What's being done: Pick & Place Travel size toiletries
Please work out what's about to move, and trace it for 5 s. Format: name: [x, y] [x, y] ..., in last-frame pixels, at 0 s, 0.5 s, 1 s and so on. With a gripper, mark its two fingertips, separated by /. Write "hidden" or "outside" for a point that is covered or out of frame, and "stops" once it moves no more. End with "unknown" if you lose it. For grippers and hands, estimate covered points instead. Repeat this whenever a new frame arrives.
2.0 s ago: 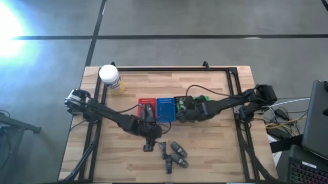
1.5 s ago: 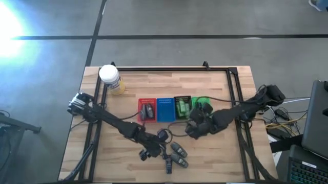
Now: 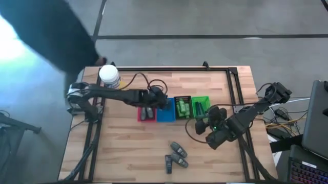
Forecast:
black toiletry tube: [169, 164] [169, 164] [169, 164] hidden hidden hidden hidden [163, 107] [163, 109] stops
robot's left gripper: [164, 101]/[166, 102] [166, 108]/[169, 112] [163, 155]/[157, 158] [174, 166]/[168, 169] [172, 166]/[166, 169] [168, 155]/[166, 157] [169, 119]/[170, 121] [165, 101]/[167, 101] [164, 104]/[169, 106] [154, 122]/[157, 128] [149, 132]/[151, 138]
robot's right gripper: [196, 117]/[204, 112] [196, 122]/[205, 115] [197, 129]/[204, 121] [199, 133]/[206, 124] [199, 133]/[206, 125] [198, 131]/[205, 123] [203, 117]/[213, 113] [203, 115]/[213, 111] [195, 136]/[201, 127] [184, 155]/[188, 144] [179, 156]/[184, 146]

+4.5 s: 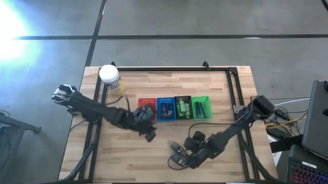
gray toiletry bottle: [179, 149] [179, 149] [178, 149] [175, 145] [173, 138] [172, 137] [172, 136] [171, 136] [171, 136] [171, 136] [162, 124]
robot's left gripper: [154, 122]/[157, 128] [149, 132]/[151, 138] [152, 138]/[150, 146] [159, 138]/[156, 144] [167, 136]/[164, 143] [173, 134]/[170, 142] [177, 137]/[173, 143] [177, 134]/[174, 141] [177, 135]/[173, 142] [176, 137]/[173, 142] [170, 124]/[168, 130]
robot's right gripper: [184, 155]/[188, 144] [179, 156]/[184, 146] [179, 151]/[182, 145] [177, 149]/[179, 144] [177, 145]/[178, 139] [176, 146]/[178, 140] [176, 145]/[177, 140] [176, 146]/[177, 141] [176, 146]/[177, 141] [175, 145]/[176, 140] [178, 143]/[180, 133]

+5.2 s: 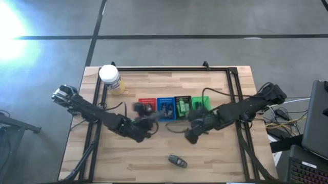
gray toiletry bottle: [156, 117] [145, 112] [145, 109] [141, 99] [147, 104] stops
robot's left gripper: [156, 111]/[157, 118] [141, 111]/[147, 113] [142, 113]/[146, 119] [139, 104]/[140, 109] [146, 103]/[144, 108] [148, 105]/[146, 111] [149, 97]/[147, 106] [148, 89]/[145, 98] [163, 127]/[157, 137] [176, 152]/[171, 162] [178, 156]/[173, 166]
robot's right gripper: [183, 133]/[188, 123] [190, 117]/[199, 109] [192, 119]/[200, 110] [192, 118]/[200, 111] [192, 118]/[200, 112] [190, 122]/[198, 114] [190, 123]/[198, 115] [190, 123]/[198, 115] [190, 140]/[196, 130] [200, 143]/[207, 132] [203, 144]/[210, 134]

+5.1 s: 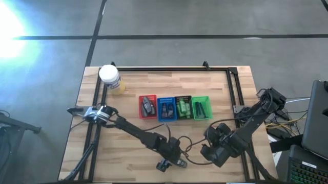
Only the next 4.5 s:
gray toiletry bottle: [178, 161] [174, 149] [145, 117] [144, 105] stops
robot's left gripper: [178, 156]/[173, 166] [173, 148]/[172, 155] [141, 119]/[146, 120] [142, 107]/[148, 107] [141, 108]/[151, 110] [139, 104]/[149, 108] [146, 100]/[148, 108] [137, 96]/[134, 104] [126, 94]/[126, 103] [127, 101]/[129, 108]
robot's right gripper: [203, 144]/[210, 134] [204, 141]/[211, 132] [204, 130]/[214, 123] [204, 128]/[213, 123] [204, 129]/[214, 123] [203, 127]/[211, 119] [208, 121]/[210, 113] [210, 105]/[208, 100] [211, 109]/[209, 104] [207, 113]/[206, 106]

